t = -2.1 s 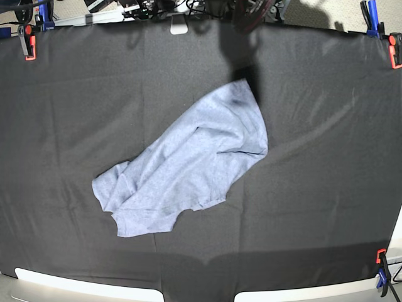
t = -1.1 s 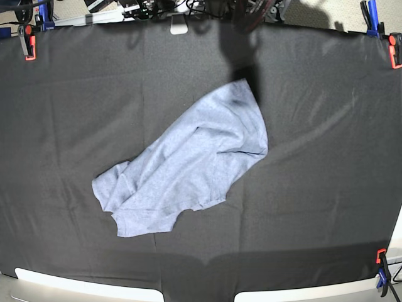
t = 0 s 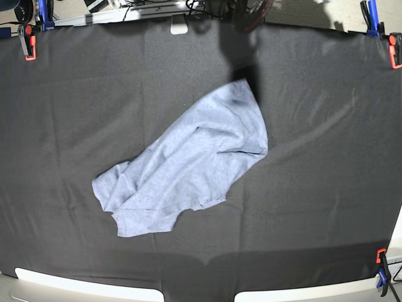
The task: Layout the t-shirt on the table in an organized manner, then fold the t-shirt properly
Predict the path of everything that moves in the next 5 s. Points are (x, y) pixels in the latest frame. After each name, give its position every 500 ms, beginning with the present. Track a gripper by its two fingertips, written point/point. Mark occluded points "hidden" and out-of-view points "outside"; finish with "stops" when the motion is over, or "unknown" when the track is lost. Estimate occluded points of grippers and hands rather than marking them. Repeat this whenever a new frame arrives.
light blue t-shirt: (187, 161) (187, 161) (187, 161) (187, 161) (187, 161) (187, 163) (187, 164) (187, 164) (187, 164) (191, 165) (197, 166)
robot's left gripper: outside (324, 31)/(315, 27) (322, 138)/(313, 132) (271, 172)/(263, 166) (229, 158)/(224, 149) (235, 170)/(230, 163) (231, 177)/(224, 167) (228, 180)/(221, 170) (232, 166)/(232, 166) (244, 192)/(244, 192) (357, 211)/(357, 211)
robot's right gripper: outside (128, 11)/(113, 19) (104, 63)/(83, 72) (106, 61)/(84, 68) (105, 60)/(83, 66) (105, 60)/(83, 66) (104, 66)/(82, 72) stops

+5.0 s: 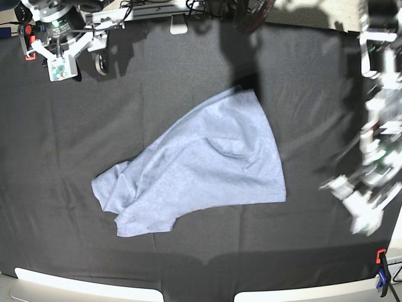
light blue t-shirt: (197, 166) (197, 166) (197, 166) (219, 168) (242, 170) (257, 172) (256, 173) (251, 173) (255, 163) (259, 143) (259, 143)
robot's left gripper: (357, 211)/(357, 211) (321, 200)/(311, 199) (297, 198)/(286, 196) (277, 194)/(276, 194) (375, 173)/(375, 174) (396, 152)/(396, 152) (360, 194)/(360, 194) (360, 163)/(359, 163) (369, 89)/(368, 89) outside/(394, 86) (393, 161)/(383, 157)
robot's right gripper: (104, 66)/(82, 72) (105, 63)/(83, 69) (105, 61)/(83, 67) (105, 61)/(83, 67) (104, 70)/(82, 76) (115, 83)/(93, 88) (119, 79)/(96, 86) (117, 80)/(95, 86) (117, 83)/(94, 89) (116, 87)/(94, 93) (116, 87)/(94, 93)

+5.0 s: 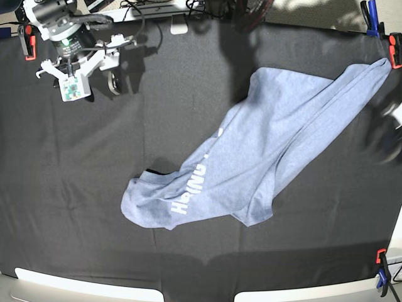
light blue t-shirt: (259, 143) (259, 143) (259, 143) (258, 142) (267, 148) (281, 152) (287, 148) (279, 131) (280, 128) stops
robot's left gripper: (393, 161)/(383, 157) (304, 209)/(293, 208) (281, 205)/(272, 207) (259, 210)/(256, 210) (264, 224)/(264, 224) (345, 164)/(345, 163) outside (384, 98)/(384, 97) (383, 78)/(383, 78) (386, 81)/(386, 81) (386, 81)/(386, 81)
robot's right gripper: (116, 87)/(94, 93) (117, 85)/(94, 91) (116, 83)/(94, 90) (116, 83)/(94, 90) (116, 95)/(93, 101) (116, 109)/(94, 114) (117, 111)/(94, 116) (133, 131)/(110, 139) (149, 200)/(128, 205) (161, 218)/(143, 224) (166, 213)/(166, 213)

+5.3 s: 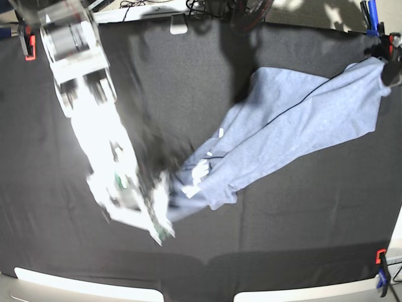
light blue t-shirt: (278, 127) (268, 120) (262, 115) (262, 115) (262, 115) (259, 119) (261, 124) (269, 133) (263, 177) (269, 206) (277, 214)
robot's left gripper: (386, 82)/(386, 82) (387, 84)/(386, 84) (387, 84)/(387, 84) (385, 81)/(384, 81) (385, 80)/(384, 80) (385, 80)/(384, 80) (400, 100)/(400, 100) (393, 167)/(392, 167) (391, 252)/(390, 252) outside outside
robot's right gripper: (156, 204)/(156, 205) (128, 113)/(128, 113) (157, 113)/(139, 125) (132, 143)/(111, 148) (141, 139)/(123, 143) (129, 156)/(129, 156) (109, 196)/(109, 196) (115, 194)/(115, 194) (105, 261)/(105, 261) outside (83, 223)/(83, 223)

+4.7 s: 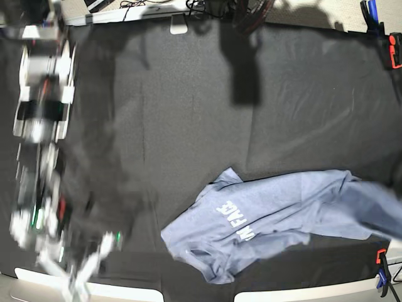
light blue t-shirt: (271, 217) (281, 213) (287, 196) (293, 178) (293, 178) (293, 178) (292, 178) (291, 179) stops
robot's left gripper: outside (391, 166)/(390, 166) (362, 77)/(362, 78) (374, 50)/(374, 49) (366, 48)/(366, 48) (364, 50)/(364, 49) (365, 56)/(364, 56) (365, 64)/(364, 64) (366, 76)/(366, 76) stops
robot's right gripper: (95, 274)/(95, 274) (89, 182)/(88, 182) (103, 170)/(103, 170) (172, 160)/(159, 168) (274, 191)/(259, 203) (242, 196)/(230, 207) (191, 188)/(191, 188) (153, 189)/(153, 189) (251, 225)/(238, 234) (282, 165)/(273, 177) (289, 152)/(289, 152)

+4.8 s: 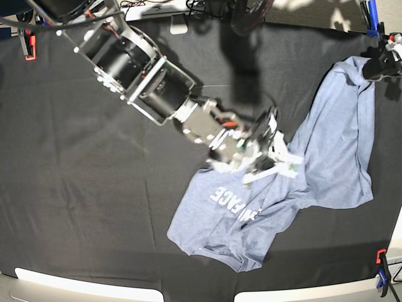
light blue t-shirt: (289, 179) (289, 179) (289, 179) (289, 179) (289, 179) (287, 179) (277, 175) (264, 168) (261, 165) stops
robot's right gripper: (291, 145)/(287, 155) (305, 166)/(305, 167) (315, 148)/(307, 165) (304, 147)/(304, 147) (251, 188)/(244, 194) (240, 162)/(237, 176) (189, 170)/(188, 172) (173, 148)/(172, 149) (221, 162)/(211, 173) (240, 201)/(236, 216) (222, 204)/(220, 218)

